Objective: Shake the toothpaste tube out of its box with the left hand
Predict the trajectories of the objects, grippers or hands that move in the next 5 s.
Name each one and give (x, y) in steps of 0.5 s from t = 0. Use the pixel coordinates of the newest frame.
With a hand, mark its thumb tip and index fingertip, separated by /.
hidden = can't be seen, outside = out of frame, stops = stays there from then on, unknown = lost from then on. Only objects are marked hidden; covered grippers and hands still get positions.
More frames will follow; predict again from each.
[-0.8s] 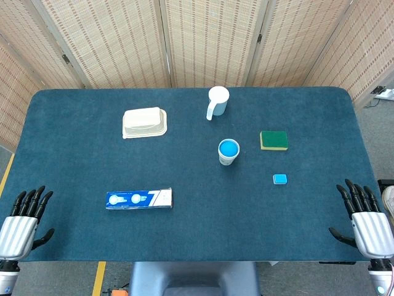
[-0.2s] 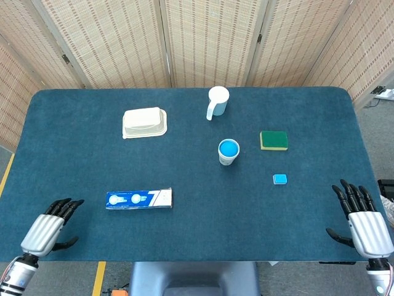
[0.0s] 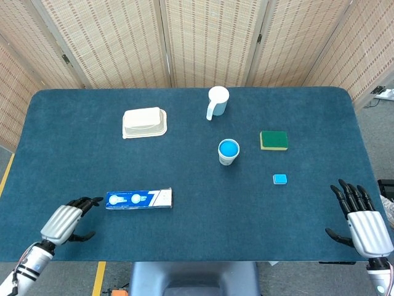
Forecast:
blue and white toothpaste box: (139, 199) (139, 199) (139, 199) (139, 199) (139, 198) (139, 198) (139, 198) (141, 197) (145, 193) (146, 189) (135, 172)
left robot hand: (94, 232)/(103, 199) (108, 221)/(113, 187) (113, 214)/(116, 181) (112, 211)/(115, 180) (113, 209)/(115, 181) (113, 208)/(116, 183) (113, 207)/(116, 185) (114, 206)/(117, 185) (116, 199)/(122, 178) (120, 190)/(128, 170) (118, 175)/(126, 157)

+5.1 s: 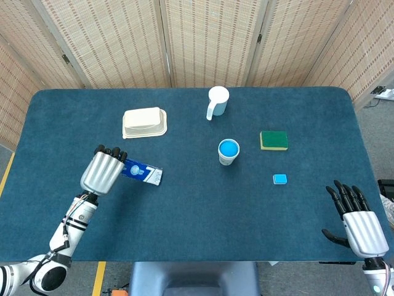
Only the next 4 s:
blue and white toothpaste box: (132, 168) (130, 161) (130, 152) (129, 139) (124, 125) (138, 136) (149, 156) (141, 173) (138, 175)
toothpaste tube: hidden hidden (138, 158) (143, 154) (148, 148) (146, 146) stops
left robot hand: (117, 172)/(126, 154) (118, 165)/(131, 148) (120, 157)/(137, 141) (121, 146)/(141, 134) (119, 134)/(141, 127) (121, 142)/(139, 127) (118, 159)/(129, 134) (108, 177)/(113, 145) (106, 195)/(112, 158)

